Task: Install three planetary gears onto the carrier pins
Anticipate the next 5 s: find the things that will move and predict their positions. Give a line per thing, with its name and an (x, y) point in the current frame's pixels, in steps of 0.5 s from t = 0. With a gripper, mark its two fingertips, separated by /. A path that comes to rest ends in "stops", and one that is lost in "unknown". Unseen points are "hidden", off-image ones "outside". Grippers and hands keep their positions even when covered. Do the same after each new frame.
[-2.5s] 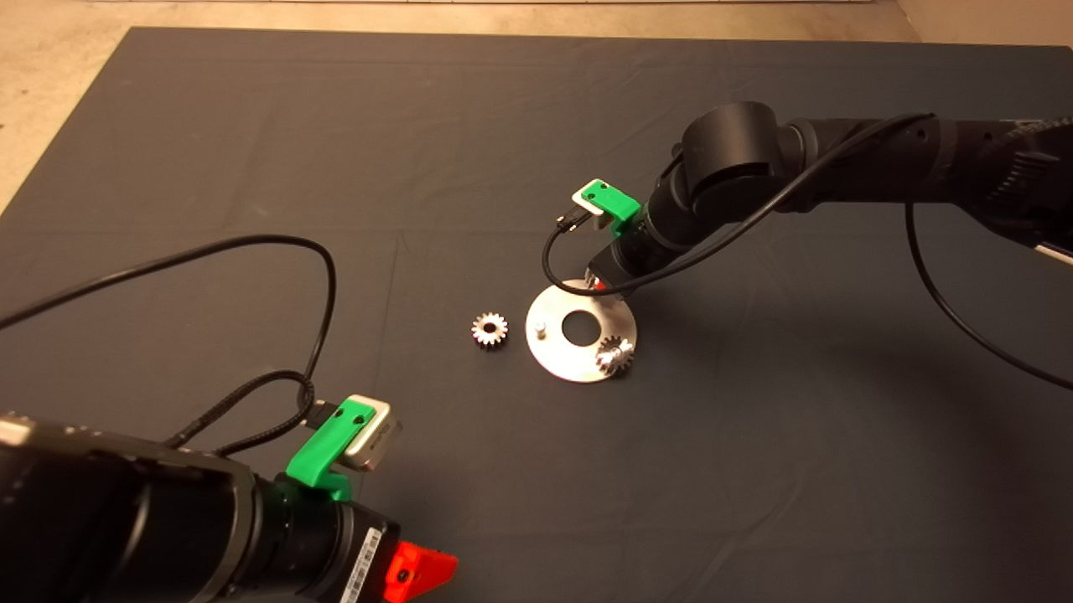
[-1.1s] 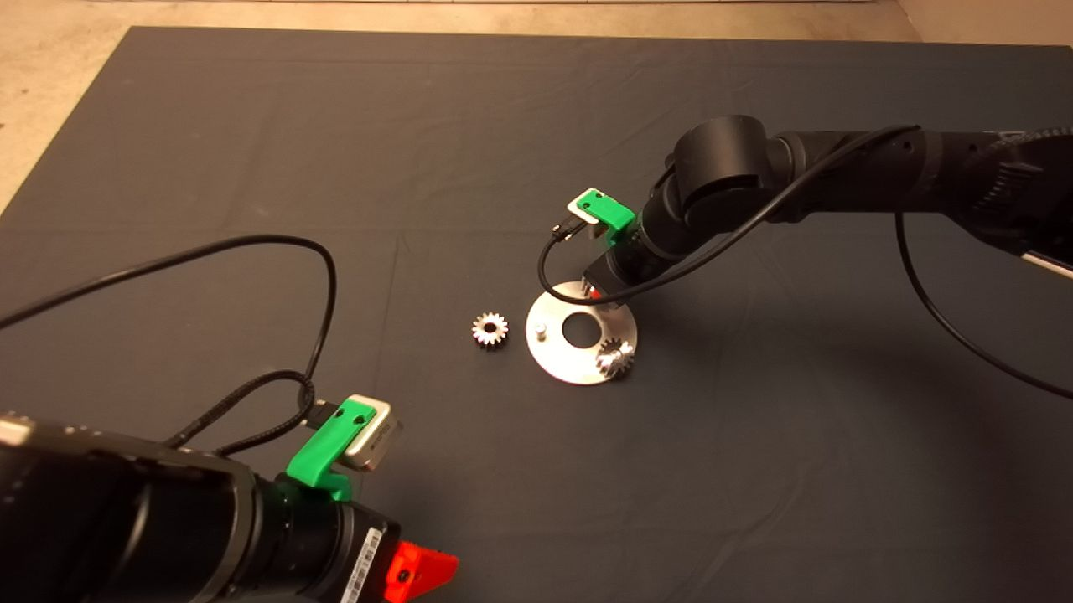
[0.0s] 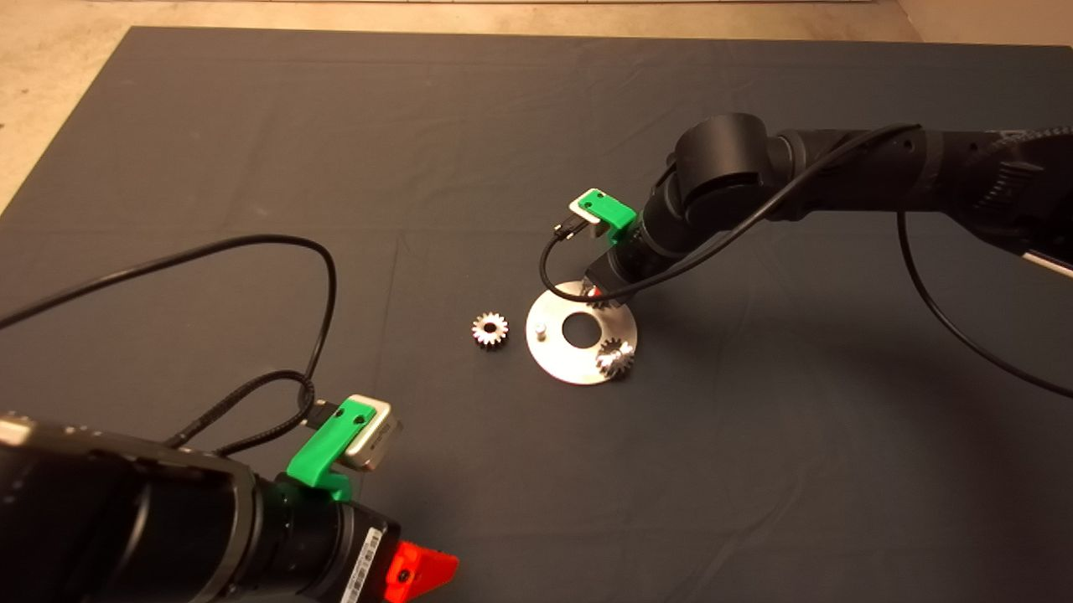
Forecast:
robot's left gripper: (359, 526)/(443, 564) (359, 526)/(443, 564) (360, 525)/(442, 566) (370, 518)/(451, 563) (384, 505)/(460, 571) (398, 465)/(466, 531) (433, 379)/(500, 447) (462, 340)/(523, 406) (497, 316)/(553, 377) (500, 319)/(553, 379) (493, 309)/(543, 368)
robot's right gripper: (598, 294)/(617, 279) (603, 298)/(627, 278) (651, 293)/(679, 269) (751, 382)/(778, 349) (934, 497)/(968, 465) (942, 548)/(968, 509) (942, 556)/(966, 515) (936, 558)/(958, 516) (941, 562)/(963, 519) (954, 564)/(975, 521) (982, 569)/(1004, 528)

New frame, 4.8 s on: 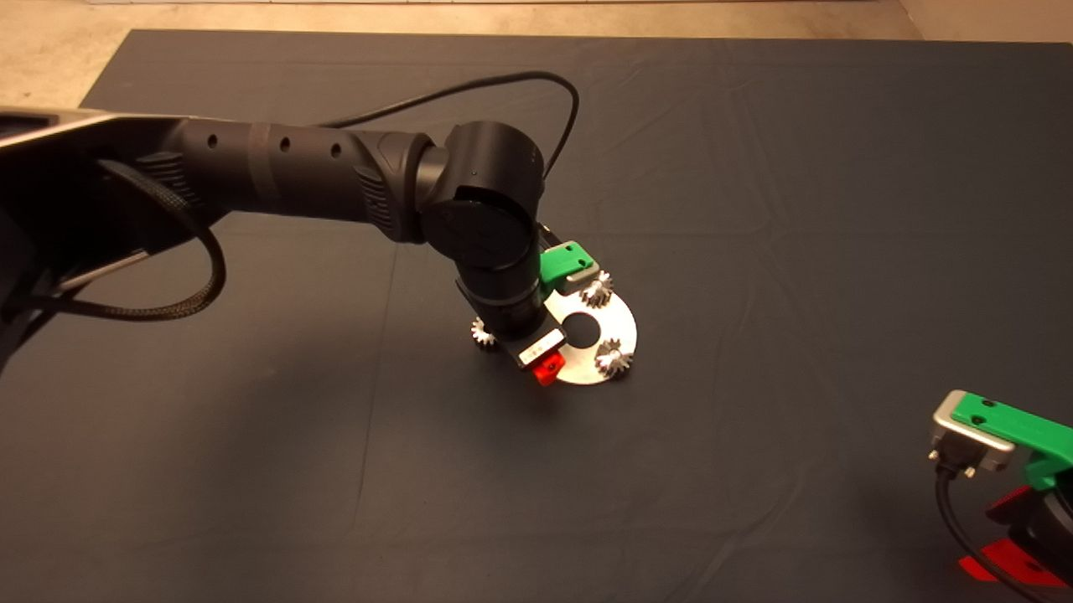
robot's left gripper: (496, 316)/(546, 375) (490, 301)/(538, 360) (469, 305)/(517, 362) (459, 317)/(506, 375) (455, 309)/(500, 365) (447, 304)/(492, 357) (463, 303)/(509, 350) (474, 311)/(517, 352) (480, 325)/(517, 361) (484, 327)/(514, 357) (494, 328)/(519, 352)
robot's right gripper: (973, 567)/(996, 525) (984, 567)/(1006, 525) (976, 545)/(997, 502) (975, 540)/(996, 496) (975, 539)/(996, 496) (975, 540)/(996, 496) (976, 539)/(997, 496) (980, 535)/(1002, 493) (985, 526)/(1008, 484) stops

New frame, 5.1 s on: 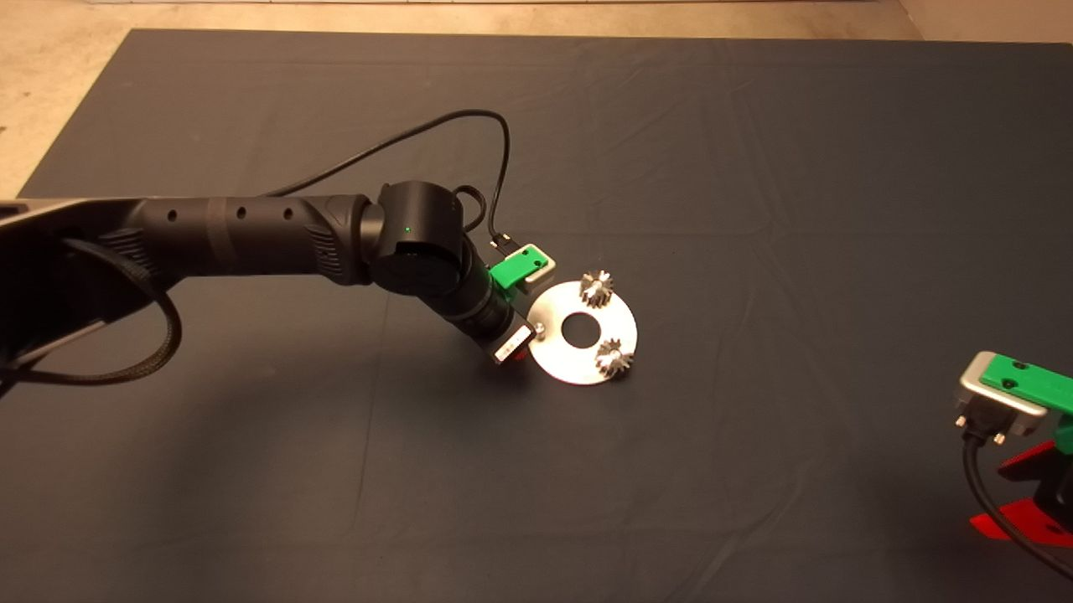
robot's left gripper: (496, 329)/(520, 351) (498, 330)/(520, 350) (491, 343)/(510, 362) (490, 352)/(511, 373) (494, 338)/(515, 359) (499, 344)/(520, 365) (504, 345)/(527, 368) (506, 352)/(531, 378) (509, 349)/(532, 373) (506, 363)/(525, 384) (505, 365)/(521, 383)
robot's right gripper: (986, 524)/(1009, 482) (999, 521)/(1023, 479) (1001, 521)/(1025, 479) (1001, 521)/(1025, 479) (1001, 517)/(1026, 475) (1001, 515)/(1026, 473) stops

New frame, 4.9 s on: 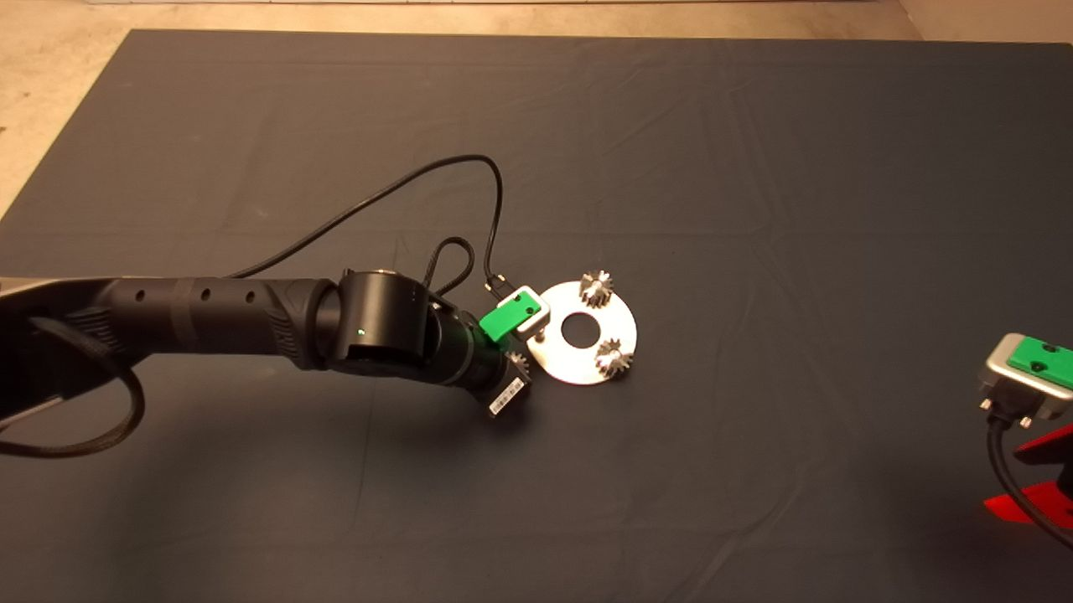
small silver gear: (513, 368) (511, 367) (510, 362) (511, 335) (529, 324) (541, 316) (545, 313) (546, 311) (547, 310) (547, 315) (547, 320)
robot's left gripper: (504, 365)/(521, 383) (506, 370)/(521, 387) (497, 357)/(511, 372) (500, 328)/(513, 343) (524, 318)/(537, 333) (527, 314)/(541, 329) (537, 316)/(551, 330) (540, 314)/(554, 327) (542, 311)/(556, 324) (542, 312)/(556, 325) (543, 321)/(557, 335)

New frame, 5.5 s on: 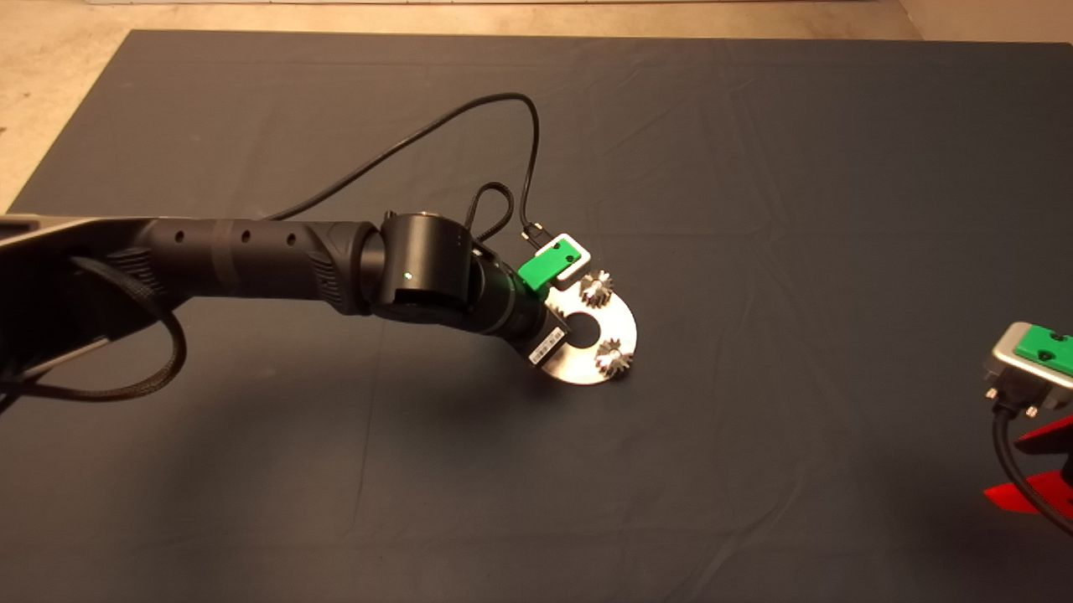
robot's left gripper: (540, 321)/(553, 334) (530, 323)/(544, 336) (531, 323)/(545, 336) (530, 322)/(544, 336) (530, 321)/(543, 335) (532, 322)/(545, 335) (532, 322)/(545, 335) (531, 321)/(546, 336) (529, 320)/(546, 337) (525, 317)/(548, 340) (502, 336)/(530, 366)
robot's right gripper: (1000, 495)/(1026, 454) (999, 495)/(1025, 454) (998, 495)/(1024, 453) (994, 494)/(1019, 453) (990, 494)/(1015, 453) (990, 494)/(1015, 453) (990, 494)/(1015, 453) (990, 494)/(1015, 453) (990, 494)/(1015, 453) (990, 494)/(1015, 453) (976, 491)/(998, 448)

